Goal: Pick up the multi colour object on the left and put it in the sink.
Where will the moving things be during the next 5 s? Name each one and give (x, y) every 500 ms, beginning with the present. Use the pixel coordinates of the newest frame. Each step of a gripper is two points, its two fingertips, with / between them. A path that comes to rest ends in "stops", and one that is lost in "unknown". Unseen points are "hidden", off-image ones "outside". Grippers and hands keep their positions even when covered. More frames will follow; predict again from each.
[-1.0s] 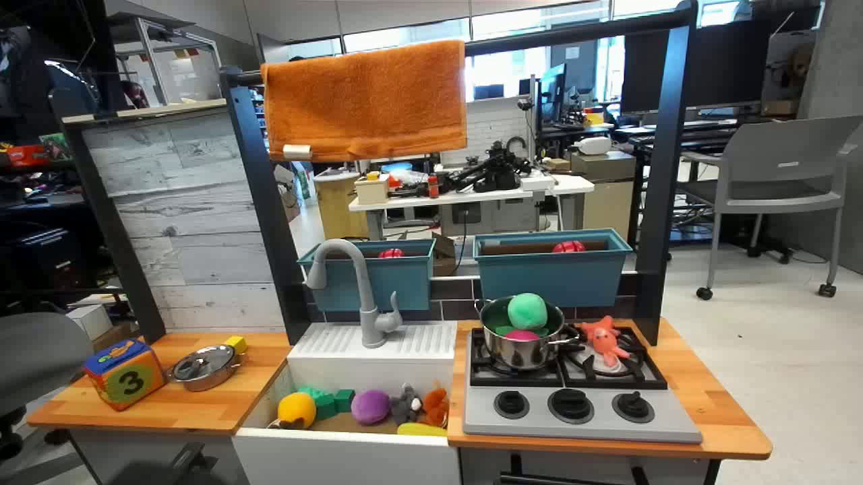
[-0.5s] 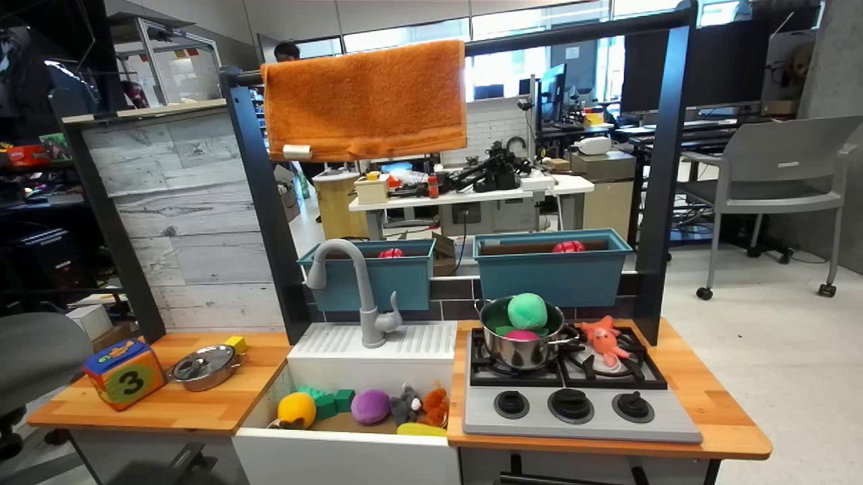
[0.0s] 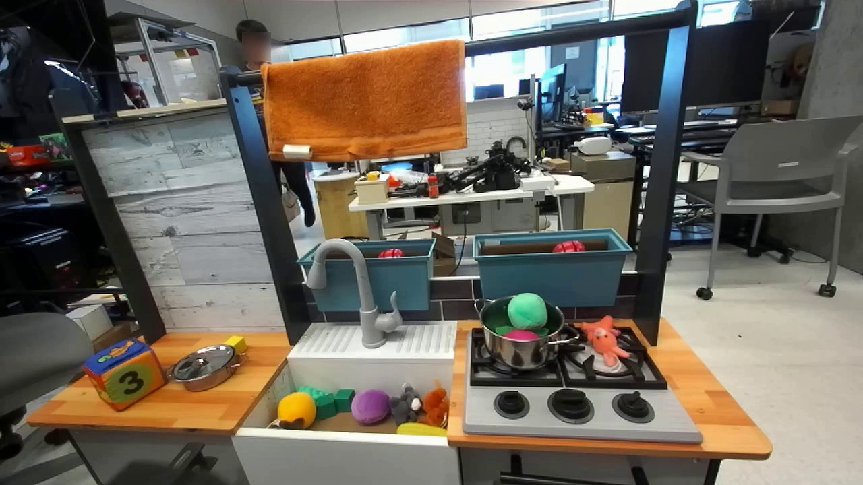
multicoloured soft number cube: (125, 373) (125, 373) (125, 373) (125, 373) (125, 373) (125, 373) (125, 373) (125, 373) (127, 372) (137, 367) (148, 361)
gripper: outside outside outside outside outside (5, 204)/outside (76, 258)/(57, 239) (108, 301)/(99, 280) (119, 343)/(113, 320) (123, 372)/(112, 350) (150, 377)/(136, 360)

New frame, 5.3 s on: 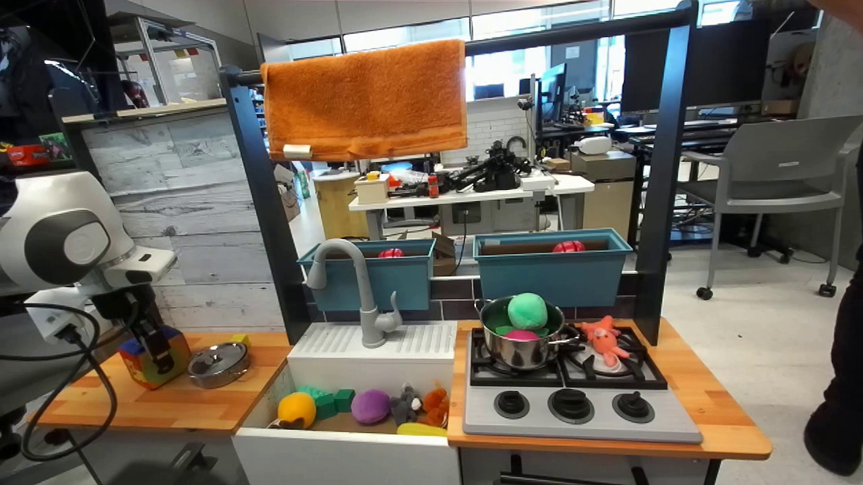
multicoloured soft number cube: (155, 357) (127, 350) (100, 342) (151, 292) (200, 247) (283, 222) (324, 231) (362, 311) (400, 399) (387, 405) (374, 410)
gripper: (166, 366)/(157, 357) (166, 355)/(166, 355) (125, 325)/(125, 325) (147, 280)/(147, 280) (209, 217)/(209, 217) (297, 187)/(297, 187) (336, 187)/(336, 187) (332, 219)/(333, 222) (307, 210)/(312, 223) (279, 209)/(288, 229) (280, 209)/(288, 229)

